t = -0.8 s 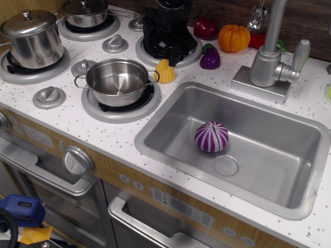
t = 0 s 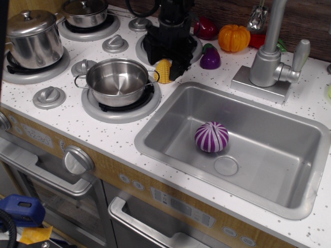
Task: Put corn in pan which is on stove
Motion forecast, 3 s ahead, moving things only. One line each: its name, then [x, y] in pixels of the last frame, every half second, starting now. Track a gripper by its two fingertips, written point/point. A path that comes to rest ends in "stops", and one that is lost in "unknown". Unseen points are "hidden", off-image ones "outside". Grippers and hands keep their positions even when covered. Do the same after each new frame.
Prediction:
yellow toy corn: [165, 72] [161, 69] [150, 62] [130, 48] [118, 60] [112, 77] [119, 83]
black robot gripper: [152, 63]/[173, 80] [149, 62]/[165, 75] [139, 55]/[153, 67] [120, 39]/[134, 52] [106, 47]/[123, 63] [95, 57]/[116, 76] [94, 56]/[118, 78]

